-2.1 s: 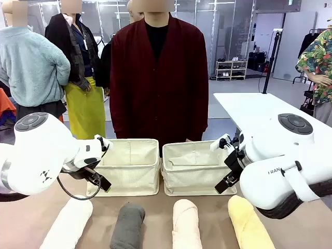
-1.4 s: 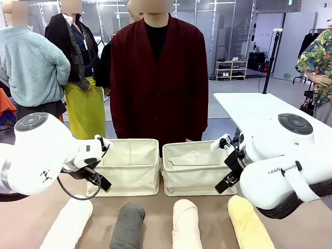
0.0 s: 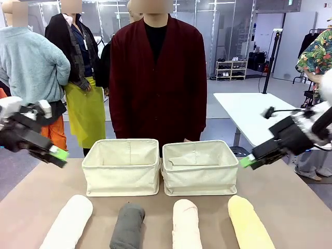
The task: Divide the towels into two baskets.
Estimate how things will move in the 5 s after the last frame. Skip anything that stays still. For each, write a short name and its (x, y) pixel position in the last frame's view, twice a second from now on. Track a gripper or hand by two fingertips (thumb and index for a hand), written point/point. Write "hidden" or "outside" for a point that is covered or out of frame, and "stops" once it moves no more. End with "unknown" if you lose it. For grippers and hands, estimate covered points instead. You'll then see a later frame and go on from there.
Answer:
hand on the left: outside outside outside (134, 142)/(130, 147) (122, 113)/(117, 122) (126, 129)/(119, 140) (124, 128)/(118, 140) (121, 128)/(117, 140) stops
robot's left gripper: (71, 161)/(69, 166) (3, 147)/(18, 161) outside outside outside outside outside (10, 155)/(12, 165) (49, 193)/(39, 189) (66, 200)/(47, 199) (76, 203)/(54, 203)
robot's right gripper: (249, 169)/(239, 166) (310, 157)/(318, 141) outside stops

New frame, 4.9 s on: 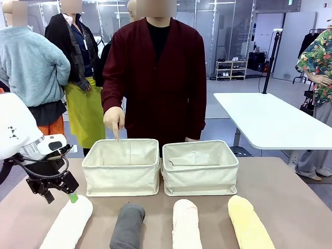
rolled white towel: (67, 225) (67, 225) (68, 226) (67, 225) (57, 220) (53, 212) (56, 202) (67, 185) (105, 146) (116, 139) (117, 143)
robot's left gripper: (74, 202)/(53, 202) (77, 211)/(55, 211) (74, 222)/(67, 221) (74, 221)/(73, 221) (80, 208)/(73, 207) (65, 208)/(61, 202) (66, 207)/(63, 201) (90, 174)/(88, 166) (123, 142)/(124, 135) (124, 141)/(128, 136) (125, 144)/(129, 139)

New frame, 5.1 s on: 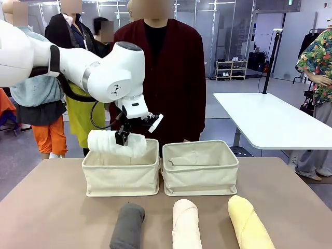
rolled white towel: (117, 144) (118, 160) (125, 172) stops
hand on the right: (184, 147)/(187, 153) (182, 146)/(185, 153) (184, 145)/(187, 152) (183, 145)/(187, 152) (183, 145)/(187, 152) (184, 145)/(187, 152) (185, 145)/(189, 152) (187, 145)/(190, 152) (190, 143)/(194, 150) (195, 129)/(199, 138) (197, 124)/(202, 135)
robot's left gripper: (125, 147)/(129, 141) (124, 162)/(130, 154) (125, 165)/(132, 154) (125, 164)/(132, 150) (125, 165)/(133, 152) (126, 158)/(132, 145) (109, 147)/(114, 136) (48, 163)/(55, 156) outside outside outside

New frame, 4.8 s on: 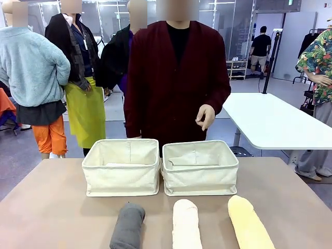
rolled yellow towel: (250, 225) (250, 225) (250, 225) (250, 225) (250, 225) (250, 225) (249, 226) (249, 227) (256, 226) (267, 233) (274, 234)
hand on the right: (198, 121)/(203, 130) (195, 129)/(202, 142) (192, 134)/(200, 147) (189, 132)/(197, 145) (187, 132)/(195, 145) (185, 133)/(193, 146) (185, 133)/(192, 147) stops
robot's right gripper: outside outside outside (291, 191)/(278, 177) (269, 200)/(249, 191) (260, 210)/(239, 202) (251, 220)/(233, 213) (244, 223)/(233, 220) (243, 215)/(235, 215) (240, 225)/(237, 233) (246, 228)/(249, 239)

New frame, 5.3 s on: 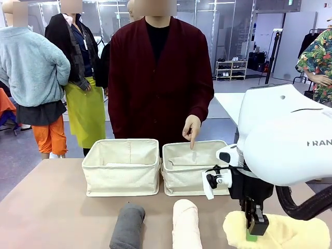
rolled yellow towel: (277, 233) (267, 183) (230, 152) (208, 141) (203, 145) (194, 156) (185, 163) stops
hand on the right: (184, 135)/(192, 149) (184, 135)/(192, 149) (184, 135)/(192, 149) (184, 135)/(191, 148) outside (195, 145)/(200, 152) outside outside outside (187, 146)/(190, 153) (188, 146)/(191, 153)
robot's right gripper: (247, 228)/(250, 239) (239, 187)/(244, 197) (204, 151)/(208, 159) (190, 141)/(193, 147) (186, 145)/(189, 152) (185, 143)/(189, 155) (185, 139)/(191, 154) (185, 140)/(190, 155) (185, 140)/(190, 155) (194, 136)/(199, 151) (253, 138)/(252, 153)

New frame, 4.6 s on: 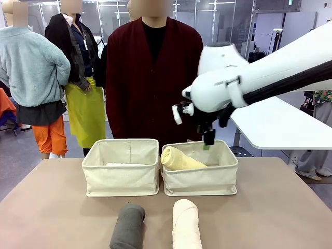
hand on the left: outside outside outside outside (123, 131)/(118, 136) (128, 132)/(122, 145) (128, 133)/(122, 146) (126, 132)/(122, 146) (127, 133)/(122, 146) (129, 134)/(125, 148) (129, 135)/(125, 149)
robot's left gripper: outside outside outside outside outside outside outside (2, 184)/(6, 192) (70, 187)/(57, 192) (108, 214)/(87, 216) (126, 225)/(105, 228)
robot's right gripper: (204, 134)/(208, 149) (266, 141)/(264, 156) (329, 160)/(328, 165) outside stops

